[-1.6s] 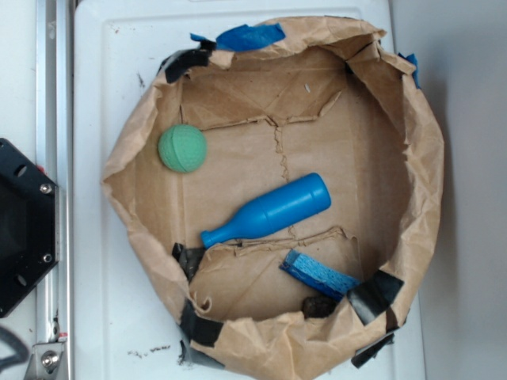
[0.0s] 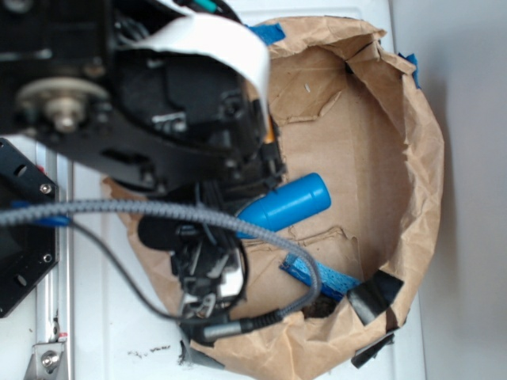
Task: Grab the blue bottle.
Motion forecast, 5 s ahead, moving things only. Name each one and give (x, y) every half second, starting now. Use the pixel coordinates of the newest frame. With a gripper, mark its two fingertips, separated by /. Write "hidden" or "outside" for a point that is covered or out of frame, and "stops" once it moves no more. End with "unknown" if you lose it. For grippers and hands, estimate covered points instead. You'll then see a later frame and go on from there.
black robot gripper: (204, 150)/(219, 231) (214, 152)/(228, 230) (265, 158)/(277, 225) (275, 153)/(290, 216) (274, 136)/(293, 198) (277, 137)/(298, 199) (296, 160)/(317, 219) (297, 162)/(318, 220) stops

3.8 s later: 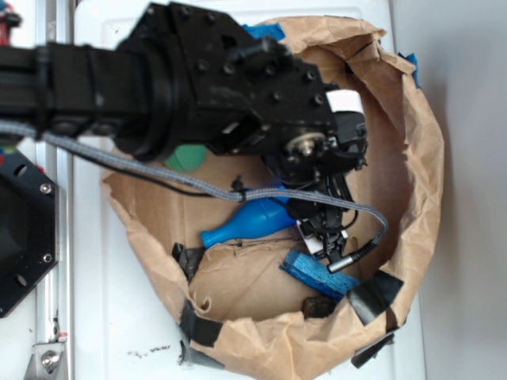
blue plastic bottle: (271, 211) (271, 211) (271, 211) (271, 211) (270, 208) (270, 207) (269, 206) (260, 198) (245, 184) (228, 151) (228, 160)
black robot gripper: (298, 164)/(318, 221) (299, 164)/(320, 220) (299, 164)/(321, 219) (300, 165)/(322, 218) (301, 166)/(322, 213) (301, 169)/(319, 210) (302, 172)/(317, 206) (295, 163)/(310, 197) (283, 147)/(300, 184) (277, 112)/(293, 153) (280, 123)/(294, 166)

